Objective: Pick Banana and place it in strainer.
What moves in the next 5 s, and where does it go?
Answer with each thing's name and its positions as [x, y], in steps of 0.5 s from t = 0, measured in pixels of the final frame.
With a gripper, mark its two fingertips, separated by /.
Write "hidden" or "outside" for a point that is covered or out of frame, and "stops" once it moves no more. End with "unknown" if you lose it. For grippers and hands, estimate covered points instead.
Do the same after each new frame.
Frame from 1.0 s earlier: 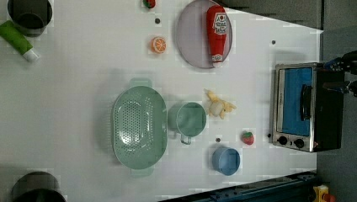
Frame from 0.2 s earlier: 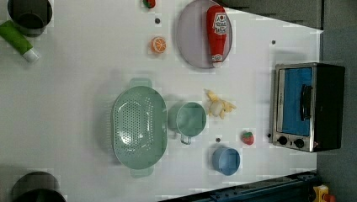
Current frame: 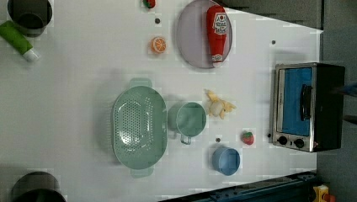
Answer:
peeled toy banana: [219, 105] [219, 105] [219, 106] [216, 106] [213, 107] [256, 101] [308, 94] [334, 91] [263, 101] [192, 111] [137, 120]
black robot gripper: [332, 91]/[343, 118] [240, 102]/[256, 120] [224, 101]/[238, 117] [215, 104]/[226, 115] [206, 107]/[214, 113] [248, 100]/[255, 105] [301, 92]/[305, 97] [328, 87]/[331, 93] [260, 100]/[268, 112] [193, 113]/[204, 131] [145, 119]/[159, 144]

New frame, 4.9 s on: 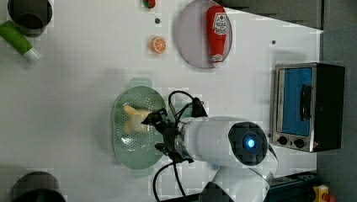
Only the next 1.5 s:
black robot gripper: [141, 123]/[155, 146] [161, 108]/[175, 139] [240, 98]/[259, 129] outside

